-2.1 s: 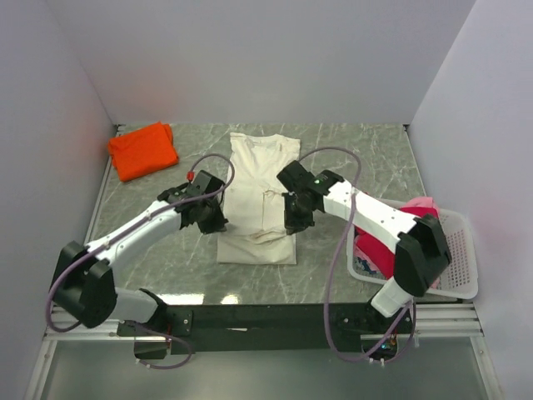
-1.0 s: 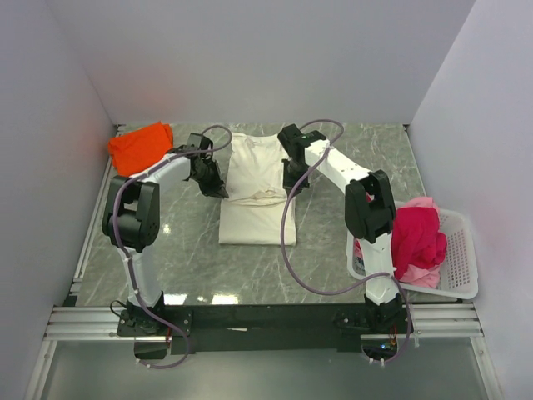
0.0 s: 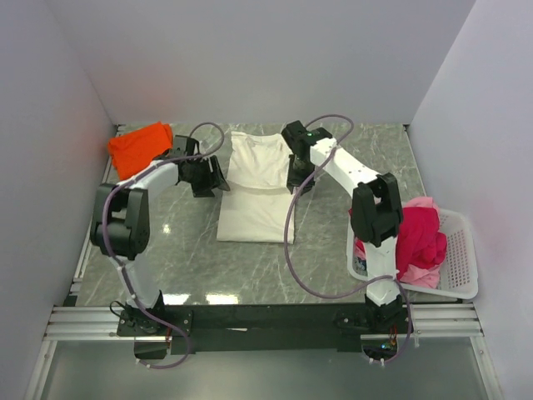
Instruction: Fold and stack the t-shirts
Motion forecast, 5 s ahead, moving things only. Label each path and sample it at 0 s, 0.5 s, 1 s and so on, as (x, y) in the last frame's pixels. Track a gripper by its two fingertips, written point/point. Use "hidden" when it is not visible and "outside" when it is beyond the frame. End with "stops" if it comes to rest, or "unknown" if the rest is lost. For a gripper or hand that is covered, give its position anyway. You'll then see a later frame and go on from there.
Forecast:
cream white t-shirt: (258, 188) (258, 188) (258, 188) (258, 189) (259, 190) (260, 190) (260, 190) (261, 191) (261, 193) (261, 198) (262, 207)
robot's left gripper: (215, 195)/(229, 189) (212, 213)/(227, 209) (209, 220)/(225, 216) (208, 222)/(224, 218) (207, 232)/(222, 229) (211, 235)/(219, 233) (212, 239)/(219, 238) (223, 239)/(223, 239) (220, 242)/(220, 242) (218, 242)/(218, 242) (213, 240)/(213, 240)
robot's right gripper: (292, 193)/(300, 194) (277, 212)/(284, 213) (288, 235)/(295, 236) (288, 243)/(294, 244) (286, 246)/(286, 246) (286, 247)/(286, 247) (286, 247)/(286, 247) (286, 247)/(286, 247) (293, 247)/(293, 247) (295, 246)/(295, 246) (295, 256)/(295, 256)

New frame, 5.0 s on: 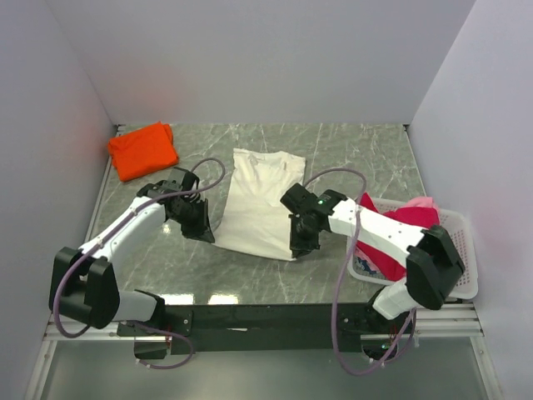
cream white t-shirt: (261, 207) (266, 209) (271, 205) (273, 201) (275, 198) (275, 196) (274, 194) (272, 190) (266, 186) stops
robot's left gripper: (213, 240)/(213, 240) (212, 239)/(212, 239) (228, 210)/(228, 210) (236, 192)/(236, 192) (238, 180)/(238, 180) (238, 174)/(238, 174) (240, 171)/(240, 171) (236, 166)/(236, 166) (219, 168)/(227, 163) (214, 177)/(228, 168) (225, 184)/(237, 175)
robot's right gripper: (295, 256)/(295, 256) (297, 257)/(297, 257) (310, 234)/(310, 234) (314, 211)/(314, 211) (314, 193)/(314, 193) (313, 182)/(313, 182) (312, 176)/(312, 176) (308, 171)/(308, 171) (300, 164)/(307, 167) (293, 165)/(301, 167) (275, 177)/(282, 179)

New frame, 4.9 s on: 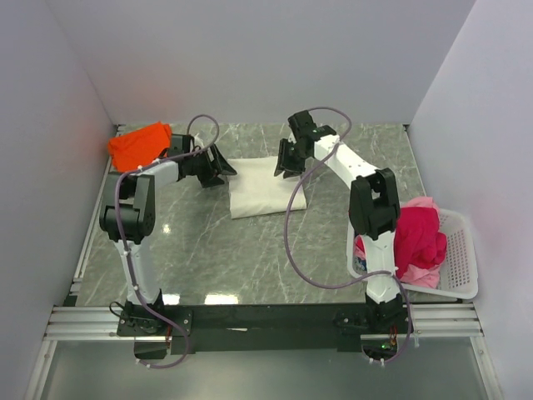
cream white t-shirt: (266, 186) (266, 186) (266, 186) (266, 185) (254, 181) (217, 163) (184, 142) (162, 138) (150, 131) (139, 133) (135, 144)
robot's left gripper: (224, 182)/(236, 173) (227, 184)/(237, 176) (232, 180)/(242, 172) (249, 182)/(252, 180) (242, 176)/(243, 176) (199, 154)/(200, 154) (174, 125)/(175, 125) (147, 124)/(148, 124) (144, 119)/(145, 119) (124, 114)/(125, 114) (112, 137)/(125, 128)
robot's right gripper: (276, 175)/(283, 177) (276, 186)/(283, 188) (276, 190)/(283, 191) (276, 190)/(282, 192) (277, 189)/(284, 191) (282, 192)/(290, 193) (285, 196)/(293, 198) (285, 198)/(293, 200) (282, 201)/(289, 202) (280, 208)/(288, 208) (278, 209)/(286, 209)

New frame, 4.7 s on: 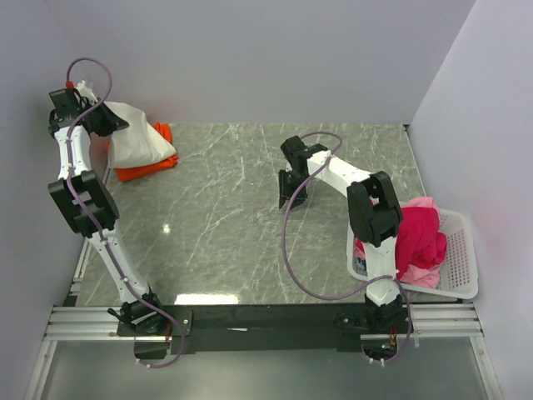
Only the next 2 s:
cream white t-shirt: (137, 138) (133, 149) (127, 155) (120, 154) (120, 154)
robot's left gripper: (126, 124)/(127, 124) (104, 152)/(124, 139) (98, 145)/(123, 130) (170, 173)/(196, 163) (186, 181)/(213, 174)
robot's right gripper: (280, 208)/(288, 209) (277, 208)/(286, 208) (286, 203)/(294, 203) (301, 205)/(310, 207) (322, 203)/(331, 205)

